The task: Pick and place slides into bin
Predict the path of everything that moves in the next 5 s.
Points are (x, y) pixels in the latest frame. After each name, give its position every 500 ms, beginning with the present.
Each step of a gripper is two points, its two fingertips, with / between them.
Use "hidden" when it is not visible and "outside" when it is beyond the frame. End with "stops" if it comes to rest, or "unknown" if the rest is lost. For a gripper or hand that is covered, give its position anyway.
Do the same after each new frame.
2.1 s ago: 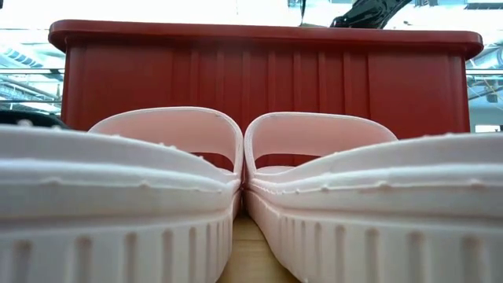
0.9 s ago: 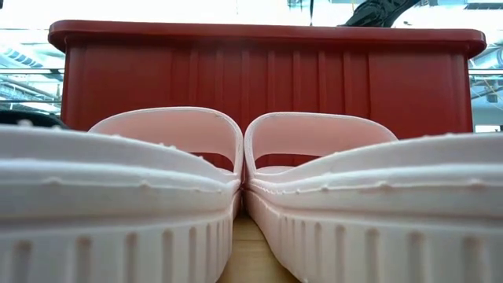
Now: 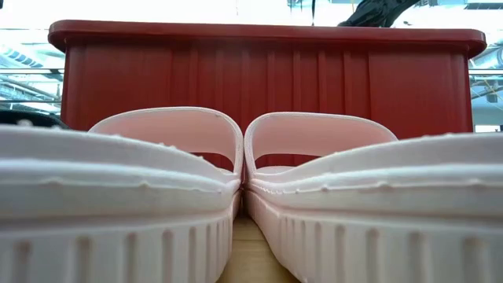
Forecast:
black robot gripper: (352, 130)/(376, 130) (353, 122)/(377, 122) (351, 110)/(374, 110) (349, 101)/(373, 101) (358, 110)/(381, 110) (350, 88)/(375, 88) (342, 67)/(369, 67) outside outside (380, 9)/(395, 9) (374, 18)/(390, 18)

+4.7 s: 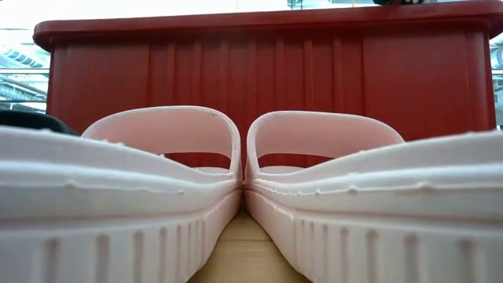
red plastic bin: (272, 104) (268, 108) (264, 111) stops
pink slide sandal: (376, 197) (376, 197) (376, 197) (376, 197) (376, 197) (376, 197) (376, 197) (377, 192) (379, 184) (382, 162) (386, 125)
pink slide sandal: (118, 195) (118, 195) (118, 195) (118, 195) (118, 195) (118, 195) (118, 195) (127, 197) (143, 200) (152, 201) (152, 201)
black robot gripper: (380, 9)/(395, 9) (369, 24)/(387, 24) (362, 25)/(382, 30) outside outside outside (288, 49)/(324, 36) (290, 81)/(319, 70) (295, 136)/(311, 128) (297, 167)/(308, 162) (312, 148)/(322, 143)

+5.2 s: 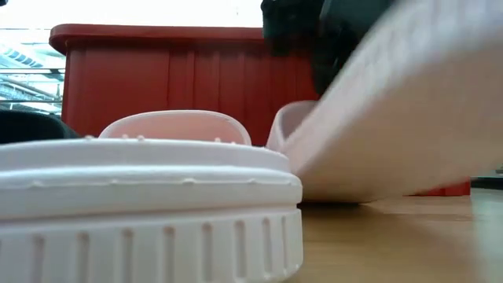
pink slide sandal: (388, 110) (324, 28) hidden hidden hidden hidden (317, 38) (292, 52) hidden hidden hidden
black robot gripper: (318, 140)/(329, 135) outside outside outside outside outside (311, 55)/(320, 55) (282, 78)/(291, 78) (277, 101)/(286, 101) (282, 125)/(292, 125) (287, 144)/(297, 144)

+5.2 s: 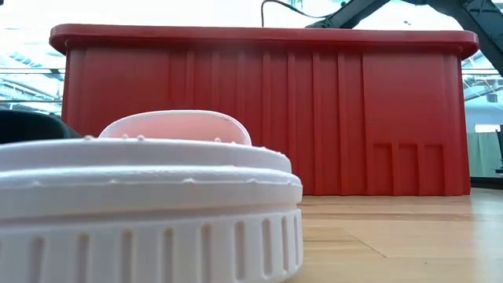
black robot gripper: (289, 151)/(299, 151) (290, 161)/(301, 161) (284, 164)/(310, 164) (282, 149)/(308, 149) (279, 134)/(306, 134) (277, 122)/(305, 122) outside outside outside outside outside

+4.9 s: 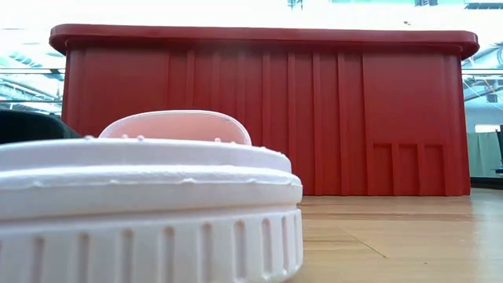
pink slide sandal: (152, 201) (152, 201) (152, 201) (152, 201) (217, 197) (246, 149) (249, 86) hidden hidden (322, 8) (292, 5)
black robot gripper: outside outside outside (157, 57)/(168, 63) (204, 151)/(217, 148) (203, 148)/(215, 144) (191, 97)/(203, 94) outside outside outside outside

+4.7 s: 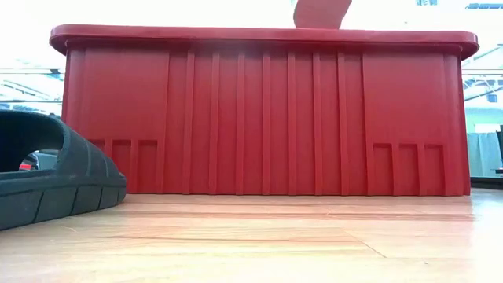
pink slide sandal: (322, 8) (272, 3) (273, 16) (256, 39) hidden hidden hidden hidden hidden hidden hidden
black robot gripper: outside outside (270, 13)/(281, 13) (263, 49)/(274, 49) (277, 88)/(288, 88) (291, 112)/(304, 112) (294, 122)/(313, 122) (294, 113)/(319, 113) (297, 86)/(326, 86) outside outside

